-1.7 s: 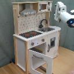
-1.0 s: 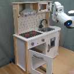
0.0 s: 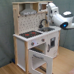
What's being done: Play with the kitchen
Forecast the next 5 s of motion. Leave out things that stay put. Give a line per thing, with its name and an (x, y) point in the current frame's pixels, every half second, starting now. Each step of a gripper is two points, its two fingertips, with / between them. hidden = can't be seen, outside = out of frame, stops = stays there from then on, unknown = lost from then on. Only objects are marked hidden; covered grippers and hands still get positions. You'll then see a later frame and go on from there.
gripper: (47, 6)/(46, 13) (44, 10)/(44, 17) (41, 16)/(41, 22) (40, 22)/(41, 27) (40, 25)/(41, 30) (38, 30)/(39, 35) (36, 35)/(37, 39) (33, 39)/(34, 44) (32, 43)/(32, 47) (30, 47)/(31, 52) (30, 53)/(31, 58)

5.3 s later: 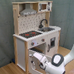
white oven door with window: (40, 65) (40, 65) (40, 65) (40, 65) (40, 65) (41, 64) (42, 62) (41, 59) (40, 58) (39, 57) (38, 57)
gripper: (30, 56)/(31, 61) (32, 60)/(33, 65) (34, 63)/(37, 69) (37, 63)/(40, 68) (39, 62)/(42, 68) (41, 60)/(44, 66) (44, 58)/(46, 64) (43, 54)/(45, 60) (43, 53)/(45, 59) (43, 50)/(45, 56) (43, 46)/(44, 52)

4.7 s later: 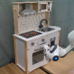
gripper: (43, 48)/(44, 54) (43, 47)/(43, 52) (42, 46)/(43, 52) (41, 45)/(42, 50) (40, 43)/(41, 49) (40, 43)/(42, 48) (40, 44)/(42, 47) (39, 43)/(41, 46) (38, 43)/(41, 44) (37, 43)/(40, 44) (36, 44)/(40, 44)

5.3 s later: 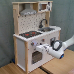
gripper: (36, 45)/(40, 44) (35, 44)/(39, 43) (33, 44)/(38, 44) (32, 44)/(36, 44) (31, 44)/(35, 43) (33, 44)/(33, 44) stops

